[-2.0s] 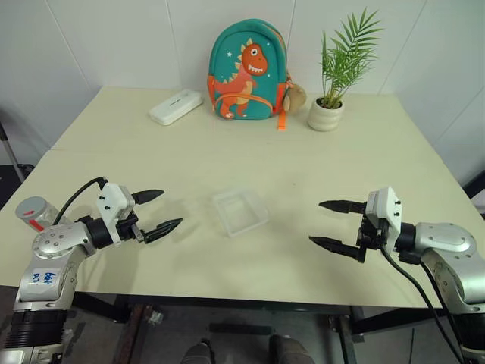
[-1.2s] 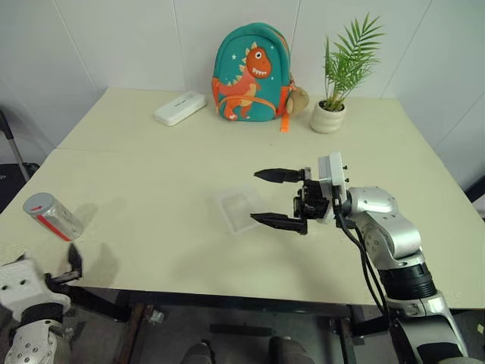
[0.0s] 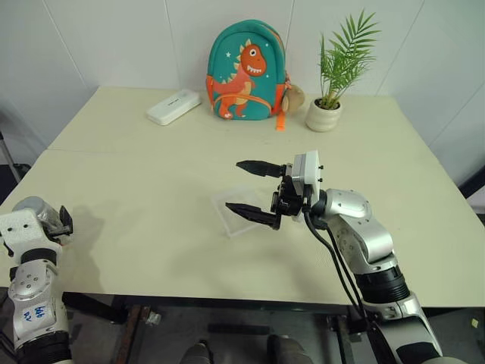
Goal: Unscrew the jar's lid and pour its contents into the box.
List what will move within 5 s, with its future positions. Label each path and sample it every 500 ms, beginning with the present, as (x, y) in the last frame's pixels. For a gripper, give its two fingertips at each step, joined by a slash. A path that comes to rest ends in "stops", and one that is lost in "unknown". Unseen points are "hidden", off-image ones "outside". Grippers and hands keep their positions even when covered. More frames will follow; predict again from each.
silver jar with red stripe: (45, 221) (62, 206) (186, 193) (212, 193) (214, 189) (216, 192) (219, 203) (218, 201) (217, 200) stops
gray lid with red arrow: (29, 208) (52, 192) (180, 174) (208, 174) (210, 168) (212, 172) (219, 184) (217, 182) (214, 180) stops
left gripper: (62, 206)/(14, 215) (77, 194)/(39, 201) (205, 193)/(184, 177) (226, 199)/(213, 180) (226, 195)/(215, 177) (229, 199)/(218, 179) (237, 215)/(227, 189) (236, 212)/(226, 189) (235, 209)/(225, 188) stops
right gripper: (225, 204)/(236, 165) (226, 203)/(238, 165) (226, 196)/(241, 161) (199, 179)/(220, 146) (199, 178)/(218, 150) (203, 183)/(213, 159) (215, 200)/(213, 167) (203, 194)/(207, 159) (192, 188)/(201, 150) (200, 191)/(208, 151) (242, 174)/(246, 142)

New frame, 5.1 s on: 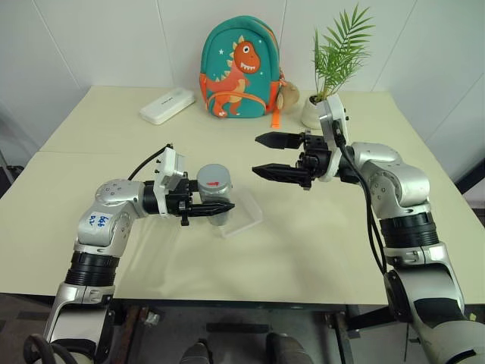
right gripper: (252, 169)/(255, 139) (196, 190)/(202, 156) (191, 186)/(200, 155) (252, 163)/(262, 138) (220, 169)/(229, 140) (201, 180)/(211, 149) (197, 186)/(208, 154) (211, 187)/(218, 156) (213, 187)/(220, 156) (210, 184)/(215, 151) (199, 187)/(207, 155)

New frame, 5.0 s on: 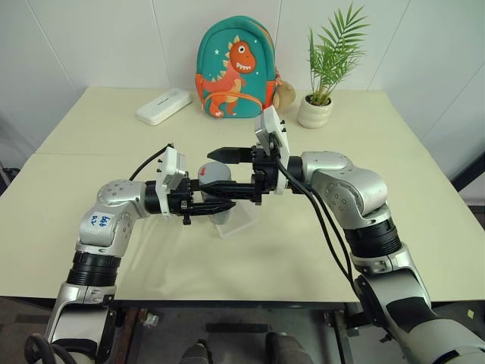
silver jar with red stripe: (217, 195) (215, 193) (211, 194) (205, 184) (200, 158) (197, 155) (203, 143) (208, 148) (184, 150) (138, 153) (135, 168)
gray lid with red arrow: (214, 174) (213, 168) (314, 135) (329, 198) (323, 213) (329, 214) stops
left gripper: (236, 203)/(227, 184) (236, 201)/(226, 181) (230, 201)/(217, 182) (225, 191)/(212, 174) (221, 162)/(204, 148) (213, 158)/(200, 147) (217, 130)/(202, 144) (225, 140)/(212, 153) (199, 145)/(181, 150) (150, 149)/(124, 143) (149, 167)/(120, 162)
right gripper: (199, 187)/(207, 155) (198, 175)/(204, 155) (298, 135)/(311, 125) (314, 192)/(331, 180) (294, 186)/(314, 164) (257, 216)/(269, 182) (262, 216)/(275, 186) (260, 214)/(275, 185) (263, 212)/(278, 184) (266, 201)/(281, 171) (264, 191)/(279, 154)

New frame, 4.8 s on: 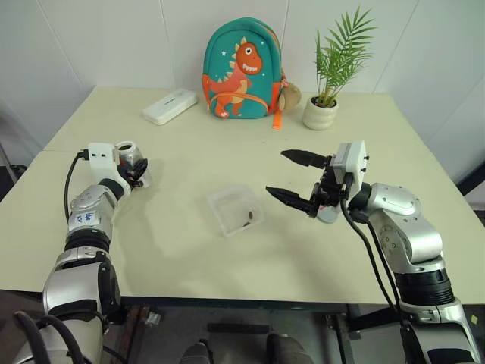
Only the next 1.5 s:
left gripper: (146, 158)/(119, 155) (153, 180)/(121, 171) (147, 209)/(119, 192) (159, 223)/(143, 192)
right gripper: (265, 187)/(280, 152) (263, 196)/(276, 157) (273, 206)/(286, 168) (300, 225)/(306, 186)

